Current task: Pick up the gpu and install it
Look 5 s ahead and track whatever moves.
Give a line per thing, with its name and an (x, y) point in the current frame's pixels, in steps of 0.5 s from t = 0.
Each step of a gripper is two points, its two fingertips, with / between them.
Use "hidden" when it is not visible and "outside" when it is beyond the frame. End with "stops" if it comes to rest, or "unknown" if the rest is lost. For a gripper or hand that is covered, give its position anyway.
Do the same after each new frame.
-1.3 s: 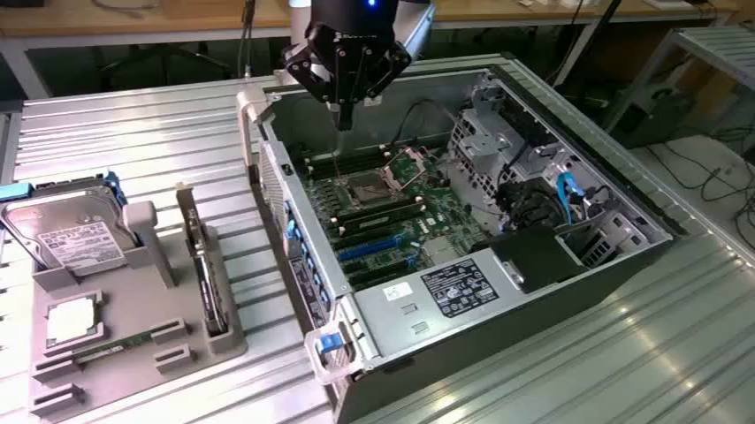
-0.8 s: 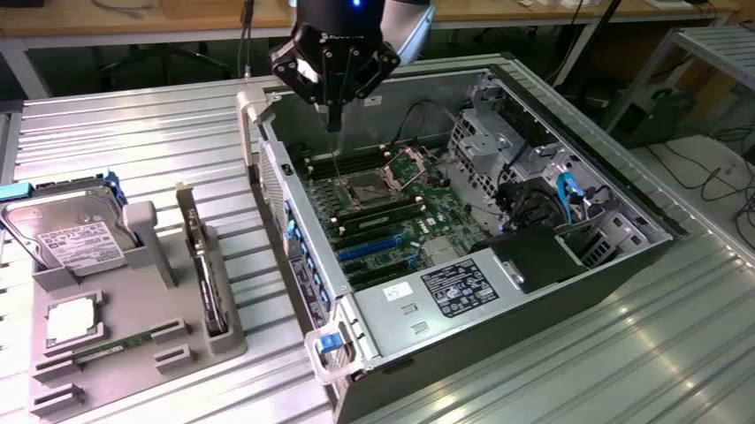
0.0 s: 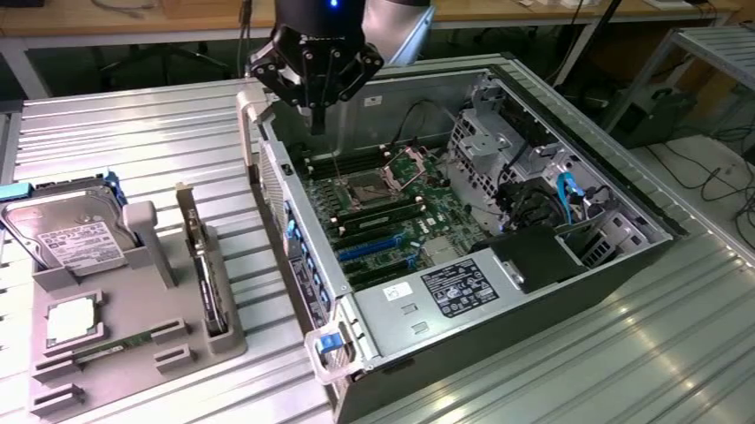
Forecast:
gripper: (318, 130)/(317, 130) (309, 131)/(308, 131) (299, 133)/(298, 133) (287, 135)/(286, 135) (277, 136)/(276, 136) (267, 138)/(266, 138) (257, 140)/(256, 140) (247, 141)/(247, 141) (238, 143)/(237, 143) (228, 144)/(228, 144) (216, 146)/(215, 147)

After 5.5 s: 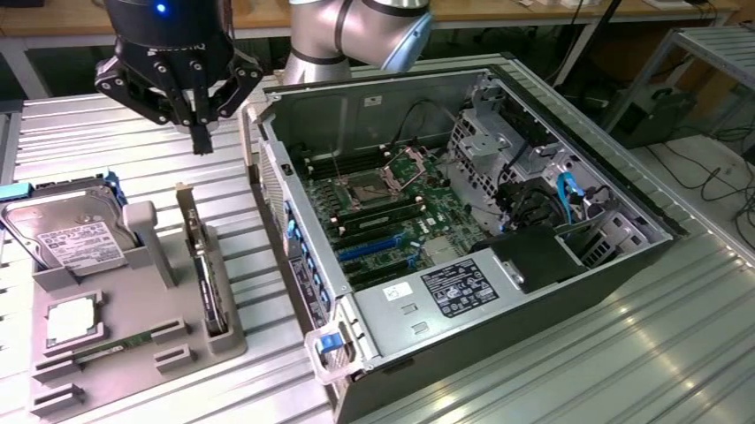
gripper: (206, 148)/(205, 148) (196, 150)/(195, 150) (183, 152)/(183, 152) (172, 154)/(172, 154) (160, 156)/(159, 156) (153, 158)/(153, 158) (155, 167)/(154, 167) (156, 170)/(155, 170) (156, 170)/(155, 170) (156, 170)/(155, 170) (167, 168)/(143, 172)

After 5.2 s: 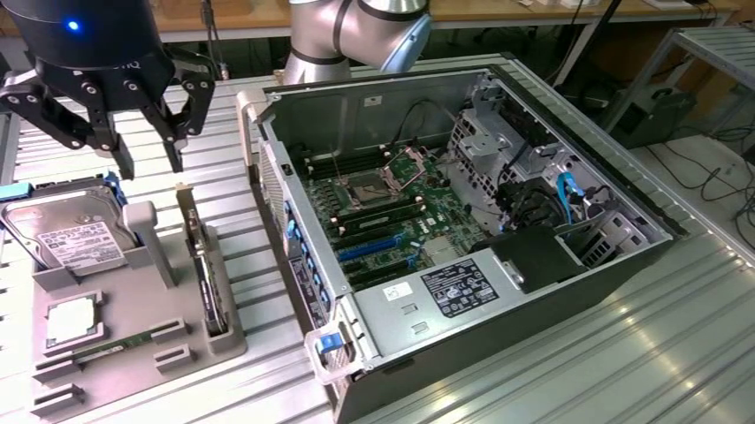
gripper: (174, 167)/(136, 172) (181, 165)/(127, 172) (183, 164)/(123, 173) (183, 164)/(124, 174) (183, 165)/(124, 175) (185, 170)/(125, 180) (186, 174)/(127, 184) (187, 179)/(129, 190) (189, 187)/(130, 198) (193, 192)/(134, 203) (197, 197)/(140, 208)

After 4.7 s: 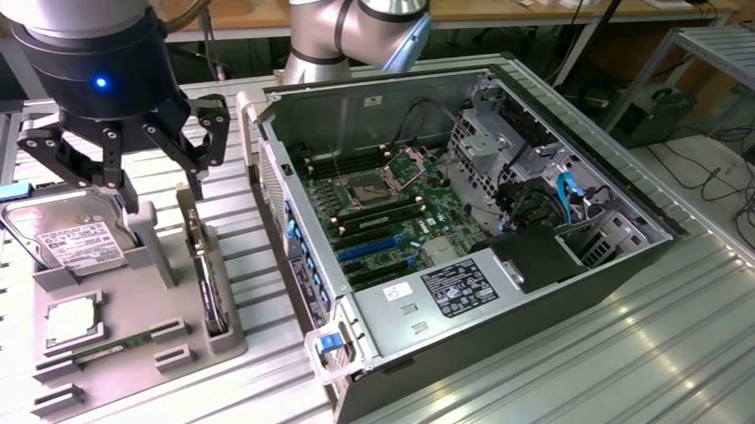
gripper: (195, 194)/(137, 205) (198, 200)/(141, 211) (200, 206)/(144, 218) (201, 212)/(147, 224) (203, 219)/(149, 231) (206, 228)/(152, 240) (208, 233)/(156, 246) (211, 237)/(159, 251) (212, 243)/(162, 257) (214, 249)/(165, 263) (215, 253)/(167, 267)

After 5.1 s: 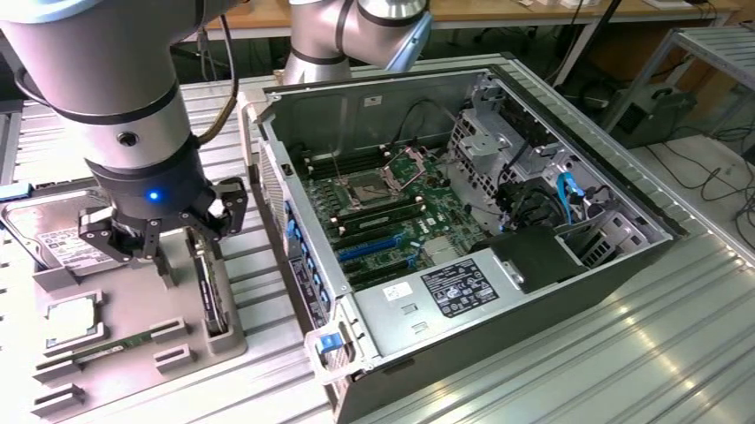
gripper: (216, 254)/(167, 268) (218, 256)/(171, 269) (220, 258)/(173, 271) (221, 263)/(175, 276) (223, 268)/(177, 281) (224, 274)/(180, 287) (226, 278)/(182, 291) (226, 278)/(182, 291) (228, 278)/(184, 291) stops

